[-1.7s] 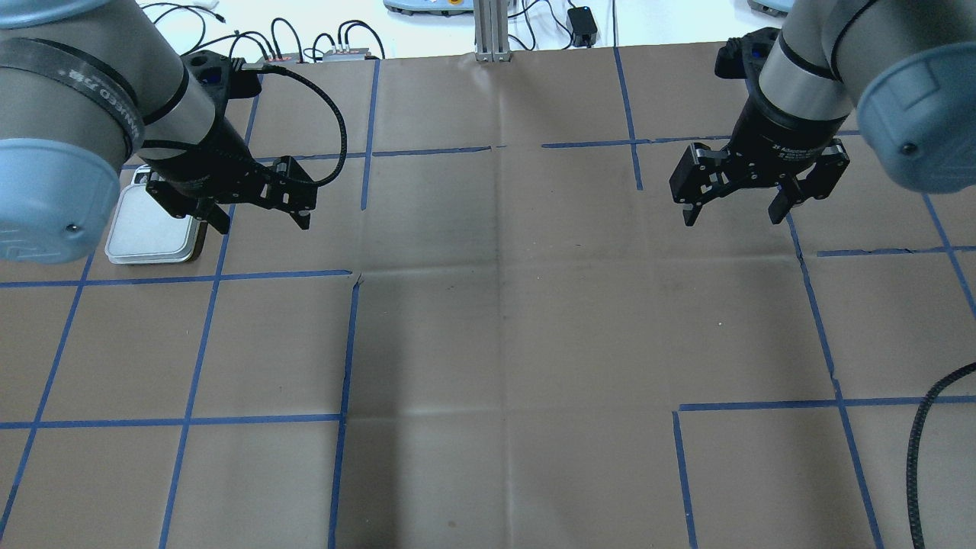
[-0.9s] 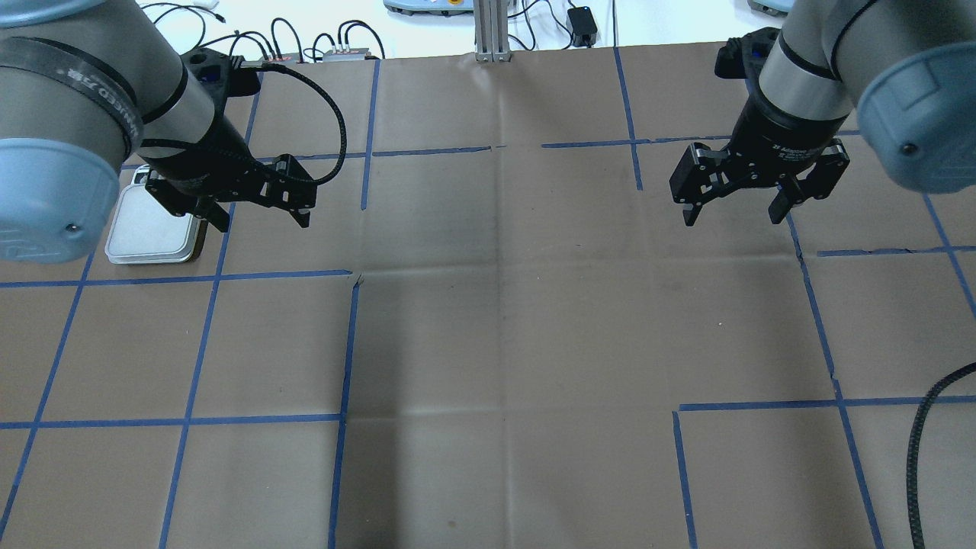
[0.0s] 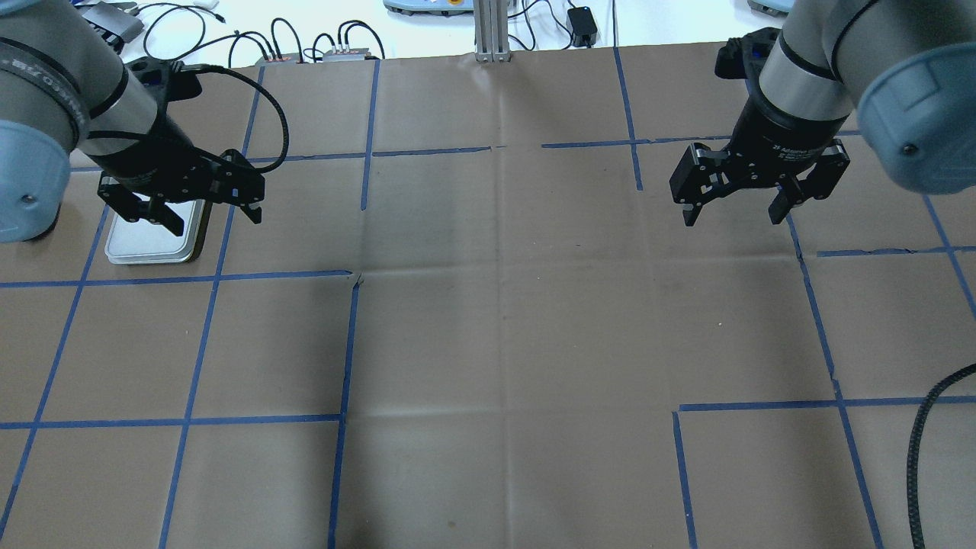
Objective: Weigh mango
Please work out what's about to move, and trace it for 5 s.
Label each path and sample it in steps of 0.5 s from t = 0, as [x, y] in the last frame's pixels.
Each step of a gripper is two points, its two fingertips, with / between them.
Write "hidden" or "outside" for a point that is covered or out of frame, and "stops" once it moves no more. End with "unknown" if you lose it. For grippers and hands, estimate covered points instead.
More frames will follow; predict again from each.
red-yellow mango: hidden [30, 209] [30, 209] [30, 209] [30, 209] [32, 207] [46, 193] [59, 179] [98, 184] [135, 190] [137, 189]
left gripper: [178, 233]/[256, 223] [137, 224]/[210, 213] [66, 203]/[114, 194] [0, 184]/[25, 176] [1, 193]/[37, 186] [5, 203]/[60, 196] [21, 195]/[74, 189] [36, 187]/[88, 182] [75, 193]/[126, 189] [112, 200]/[162, 197] [114, 198]/[165, 195]

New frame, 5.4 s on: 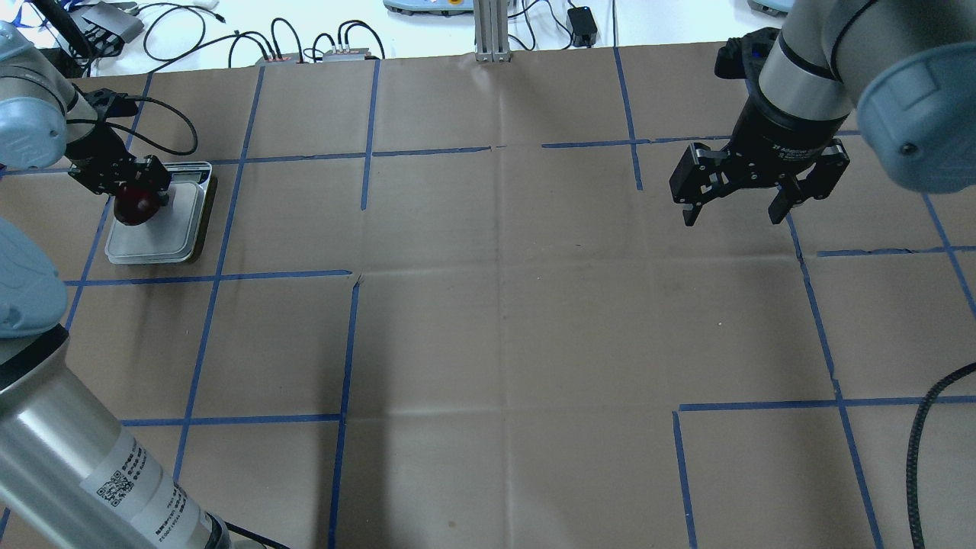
left gripper: [116, 200]/[168, 198] [116, 201]/[170, 201] [111, 200]/[168, 197] [106, 185]/[165, 178] [127, 158]/[198, 157] [201, 162]/[276, 163] [229, 194]/[305, 195] [225, 208]/[302, 209] [224, 230]/[301, 229] [223, 236]/[301, 234] [223, 238]/[302, 235]

